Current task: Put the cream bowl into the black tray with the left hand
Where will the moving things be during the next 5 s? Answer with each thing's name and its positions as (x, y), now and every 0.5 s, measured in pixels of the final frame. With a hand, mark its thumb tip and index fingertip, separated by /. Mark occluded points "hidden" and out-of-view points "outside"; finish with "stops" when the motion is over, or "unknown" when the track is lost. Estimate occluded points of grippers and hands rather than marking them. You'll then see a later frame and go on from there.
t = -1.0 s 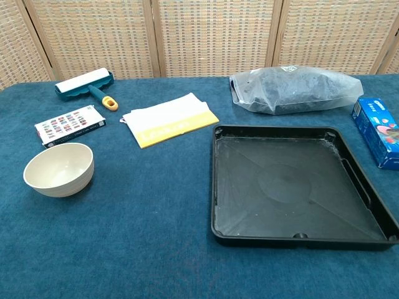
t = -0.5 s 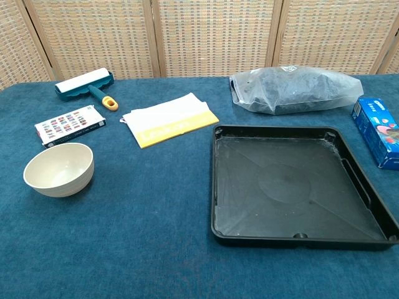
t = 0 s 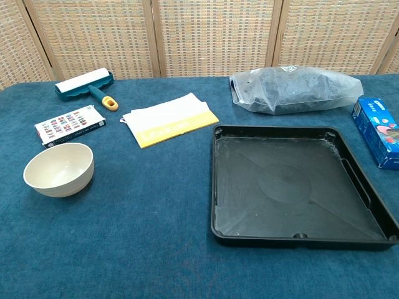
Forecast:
cream bowl: (59, 169) (59, 169) (59, 169) (59, 169) (58, 166) (59, 155) (65, 140) (141, 98) (249, 109) (275, 144) (276, 163)
left robot hand: outside (0, 171)/(0, 150) (5, 182)/(14, 161) (16, 191)/(26, 173) (26, 186)/(31, 175) (33, 175)/(36, 169) (37, 159)/(41, 153) (113, 115)/(116, 109) (218, 120)/(222, 115) (246, 153)/(260, 143) (247, 173)/(284, 149)

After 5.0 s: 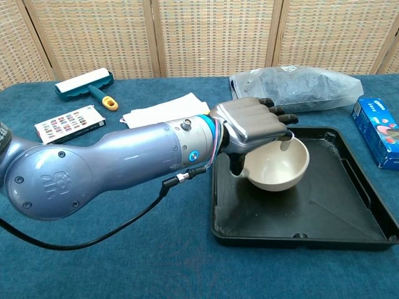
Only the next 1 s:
cream bowl: (276, 163) (281, 159) (285, 163)
left robot hand: (247, 173)/(284, 149) (224, 146)/(271, 93) (112, 103)/(143, 22)

